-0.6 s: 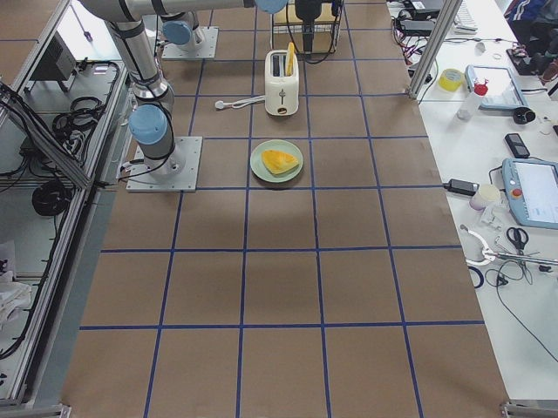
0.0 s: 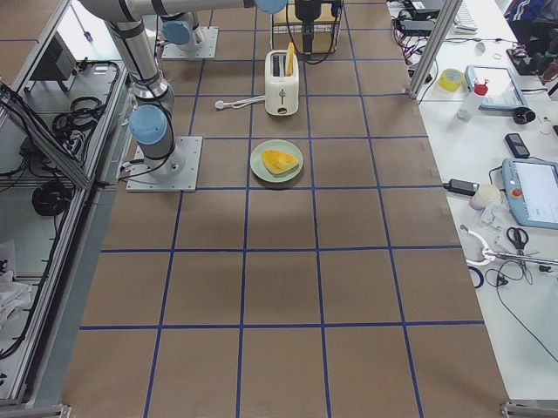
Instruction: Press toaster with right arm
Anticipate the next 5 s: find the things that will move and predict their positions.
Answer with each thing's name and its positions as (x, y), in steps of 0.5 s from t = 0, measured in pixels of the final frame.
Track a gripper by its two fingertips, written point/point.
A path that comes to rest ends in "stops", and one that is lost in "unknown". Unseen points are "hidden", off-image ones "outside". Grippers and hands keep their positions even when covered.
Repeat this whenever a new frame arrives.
black robot gripper: (308, 59)/(308, 57) (306, 62)/(306, 60) (305, 64)/(305, 63) (292, 61)/(292, 59) (286, 69)/(287, 68) (282, 78)/(284, 78) (282, 78)/(284, 78) (282, 79)/(284, 79) (281, 83)/(284, 83) (281, 87)/(284, 87) (281, 91)/(283, 91)

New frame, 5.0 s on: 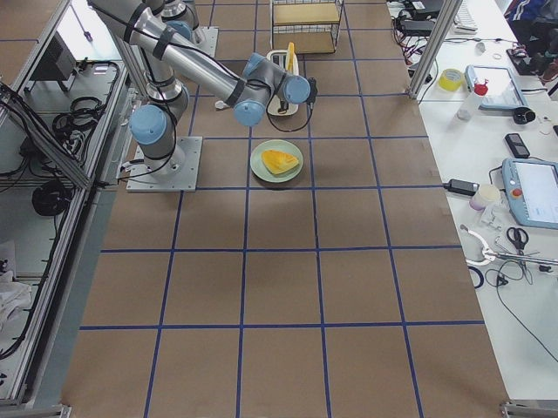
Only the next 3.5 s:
black robot gripper: (281, 91)/(283, 91) (281, 97)/(283, 97) (281, 103)/(283, 103) (281, 95)/(283, 95) (285, 87)/(287, 87) (292, 78)/(293, 77) (299, 70)/(299, 68) (310, 68)/(310, 66)

